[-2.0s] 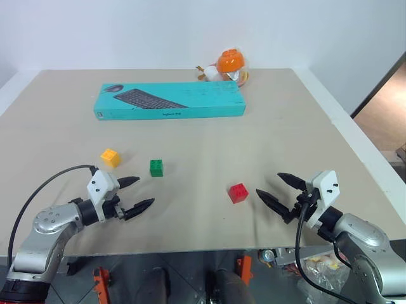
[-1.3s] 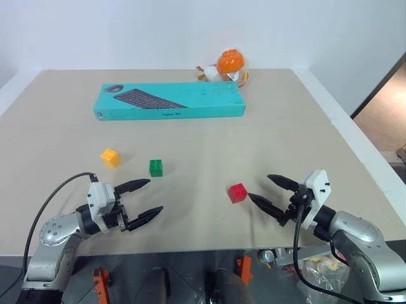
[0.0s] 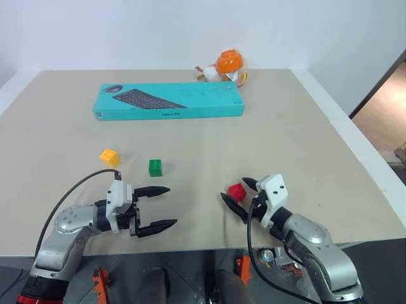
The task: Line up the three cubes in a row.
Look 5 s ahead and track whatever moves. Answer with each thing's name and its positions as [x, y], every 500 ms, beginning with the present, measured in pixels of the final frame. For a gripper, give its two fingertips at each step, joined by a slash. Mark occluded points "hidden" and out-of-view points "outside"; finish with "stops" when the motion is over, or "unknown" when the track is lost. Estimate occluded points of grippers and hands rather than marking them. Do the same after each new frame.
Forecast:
red cube: [238, 193] [240, 191] [227, 174] [208, 177] [202, 181] stops
left gripper: [171, 189]/[178, 220] [172, 185]/[180, 216] [171, 186]/[179, 217] [164, 181]/[175, 210] [160, 178]/[174, 205] [145, 169]/[164, 191] [128, 159]/[154, 172] [141, 165]/[164, 173] [145, 166]/[162, 171] [148, 166]/[161, 170] [151, 168]/[160, 176]
right gripper: [242, 178]/[220, 193] [243, 182]/[226, 188] [223, 167]/[215, 177] [199, 171]/[197, 184] [193, 173]/[192, 190] [197, 161]/[193, 186] [203, 142]/[194, 169] [210, 138]/[198, 164] [208, 141]/[197, 168] [208, 144]/[197, 172] [210, 146]/[200, 174]

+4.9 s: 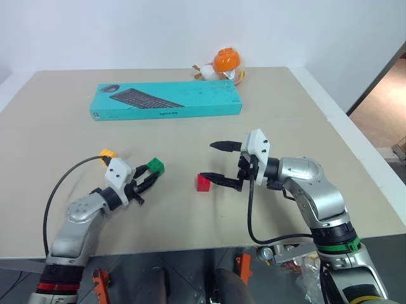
green cube: [155, 167] [164, 184] [169, 182] stops
yellow cube: [109, 158] [109, 158] [109, 158] [109, 158] [109, 158] [109, 158] [113, 161] [122, 170] [132, 178] [139, 183] [138, 184]
left gripper: [148, 166]/[159, 173] [160, 179]/[164, 191] [166, 175]/[169, 188] [164, 172]/[168, 194] [132, 159]/[146, 175] [100, 146]/[124, 155] [92, 148]/[118, 154] [108, 161]/[128, 169] [124, 174]/[139, 184] [134, 179]/[144, 191] [135, 178]/[143, 192]
right gripper: [209, 145]/[199, 174] [212, 148]/[203, 177] [213, 153]/[204, 182] [213, 153]/[205, 182] [212, 152]/[204, 182] [211, 152]/[202, 181] [211, 151]/[202, 180] [213, 151]/[204, 180] [214, 152]/[206, 181] [217, 156]/[209, 185] [219, 158]/[210, 187]

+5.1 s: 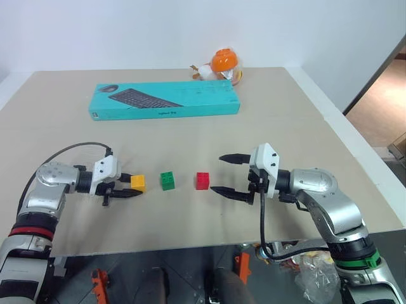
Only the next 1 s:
left gripper: [134, 178]/[143, 193] [133, 173]/[134, 199] [120, 140]/[136, 158]
right gripper: [219, 158]/[210, 187] [218, 157]/[209, 186] [227, 137]/[214, 161]

